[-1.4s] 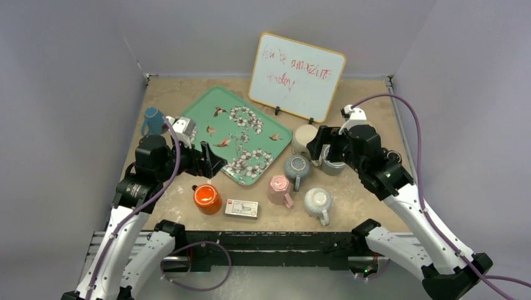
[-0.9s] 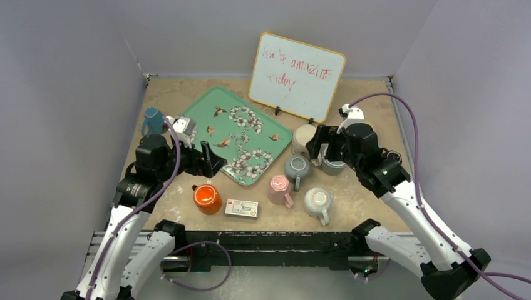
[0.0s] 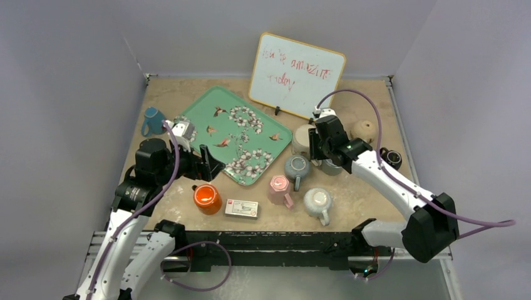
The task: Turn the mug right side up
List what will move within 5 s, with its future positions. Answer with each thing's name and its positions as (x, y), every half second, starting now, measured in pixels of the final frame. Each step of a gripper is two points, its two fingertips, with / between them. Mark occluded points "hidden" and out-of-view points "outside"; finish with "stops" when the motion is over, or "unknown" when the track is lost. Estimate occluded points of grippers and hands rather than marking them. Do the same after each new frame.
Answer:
cream floral mug with green interior: (304, 140) (304, 140) (304, 140) (304, 140) (304, 140) (305, 139) (307, 138) (309, 134) (303, 127) (276, 122) (249, 114)
robot's left gripper: (205, 159)/(225, 164) (204, 159)/(224, 164) (204, 159)/(224, 164) (204, 159)/(225, 163) (203, 158)/(224, 163) (203, 158)/(223, 163) (202, 158)/(222, 162) (204, 159)/(222, 160) (213, 149)/(227, 148) (228, 150)/(236, 144) (233, 144)/(238, 137)
robot's right gripper: (311, 151)/(320, 150) (311, 148)/(320, 146) (310, 149)/(319, 147) (309, 151)/(317, 150) (310, 152)/(316, 150) (312, 150)/(315, 149) (314, 147)/(317, 147) (316, 145)/(319, 145) (308, 135)/(311, 135) (284, 130)/(286, 130) (260, 121)/(262, 122)

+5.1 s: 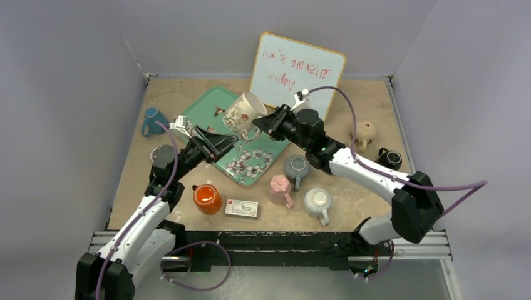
cream floral mug with green interior: (244, 114) (236, 111) (229, 109) (225, 109) (229, 114) (234, 119) (226, 110) (222, 94) (218, 96) (214, 95) (214, 93)
robot's left gripper: (233, 144)/(237, 136) (233, 138)/(234, 131) (232, 133)/(232, 126) (232, 129)/(231, 125) (233, 129)/(232, 128) (234, 136)/(234, 135) (225, 124)/(227, 123) (216, 104)/(219, 105) (206, 102)/(209, 103) (206, 105)/(208, 106) (204, 92)/(208, 95)
robot's right gripper: (254, 120)/(256, 122) (243, 120)/(245, 122) (236, 120)/(237, 122) (235, 122)/(236, 124) (235, 133)/(236, 134) (244, 141)/(248, 144) (257, 147)/(270, 146) (276, 154)/(291, 148) (280, 156)/(297, 149) (277, 159)/(294, 153) (276, 159)/(294, 153)

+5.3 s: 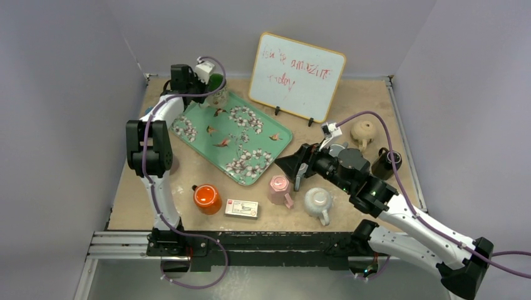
robot's left gripper: (203, 92)/(208, 94) (194, 78)/(214, 83) (185, 99)/(208, 98) (201, 152)/(219, 149) (198, 153)/(218, 152) stops
robot's right gripper: (276, 159)/(294, 153) (283, 165)/(304, 162) (298, 173)/(308, 175) (293, 173)/(302, 175) (293, 176)/(301, 177) (294, 179)/(301, 180) (296, 178)/(301, 178) (300, 178)/(304, 178) stops

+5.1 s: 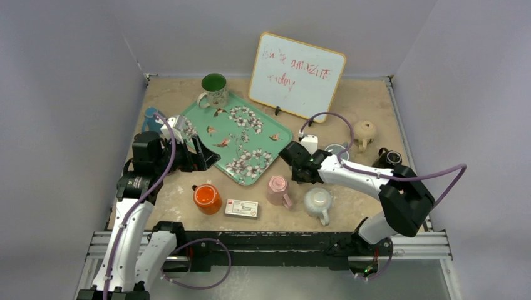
round blue-grey mug: (298, 161) (299, 155) (300, 149) (277, 132) (258, 124) (245, 118) (239, 119) (236, 122) (235, 128) (240, 136) (241, 152)
robot's left gripper: (201, 156)/(219, 156) (202, 156)/(220, 156) (206, 155)/(222, 153) (224, 152)/(230, 147) (228, 145)/(228, 141) (233, 143)/(231, 139) (243, 142)/(241, 139) (242, 143)/(241, 141) (243, 150)/(242, 149) stops
robot's right gripper: (298, 174)/(304, 175) (299, 173)/(303, 173) (298, 161)/(303, 162) (277, 145)/(280, 147) (253, 134)/(255, 136) (245, 129)/(247, 131) (238, 134)/(240, 136) (237, 137)/(238, 139) (241, 144)/(242, 145) (249, 141)/(252, 143) (254, 141)/(261, 144)

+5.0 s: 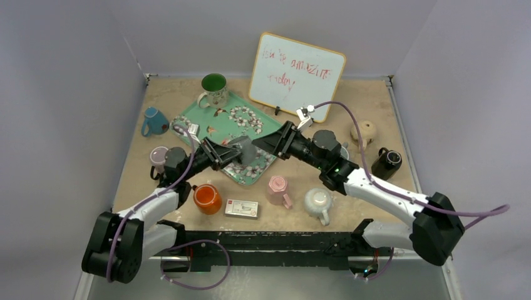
round blue-grey mug: (241, 151) (240, 159) (239, 164) (239, 164) (240, 164) (238, 160) (231, 151) (200, 127) (190, 118) (187, 115) (186, 113)
robot's left gripper: (240, 152)/(241, 150) (233, 128)/(234, 128) (222, 141)/(229, 139) (224, 162)/(232, 161) (231, 174)/(240, 175) (229, 175)/(237, 176) (228, 165)/(230, 165) (201, 137)/(204, 136) (193, 128)/(196, 127) (189, 118)/(196, 116) (193, 111)/(211, 105)
robot's right gripper: (253, 141)/(259, 144) (262, 147)/(274, 149) (266, 153)/(283, 153) (265, 153)/(283, 153) (268, 155)/(286, 154) (271, 153)/(290, 153) (272, 156)/(290, 156) (273, 156)/(292, 156) (276, 159)/(295, 158) (279, 157)/(299, 157) (279, 158)/(300, 159)

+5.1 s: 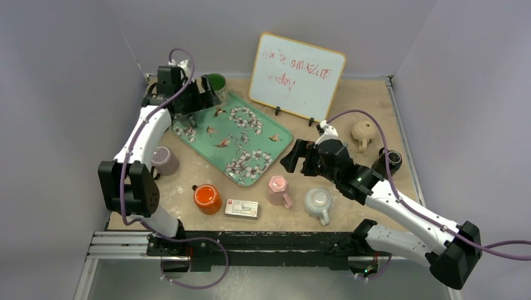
pink faceted mug: (280, 191) (280, 191) (280, 191) (280, 191) (280, 191) (279, 191) (279, 191) (279, 186) (280, 181) (273, 160) (261, 140)
robot's left gripper: (201, 108)/(220, 102) (225, 132)/(239, 131) (226, 148)/(238, 150) (216, 147)/(232, 151) (203, 144)/(224, 147) (199, 145)/(220, 147) (192, 145)/(215, 146) (191, 147)/(213, 146) (191, 146)/(213, 145) (204, 144)/(220, 143) (220, 151)/(228, 147)
robot's right gripper: (282, 160)/(303, 162) (297, 167)/(321, 174) (311, 171)/(336, 178) (303, 169)/(325, 174) (289, 175)/(303, 173) (285, 195)/(296, 190) (281, 203)/(291, 199) (280, 197)/(284, 195) (284, 193)/(287, 192) (276, 171)/(279, 171) (261, 149)/(262, 149)

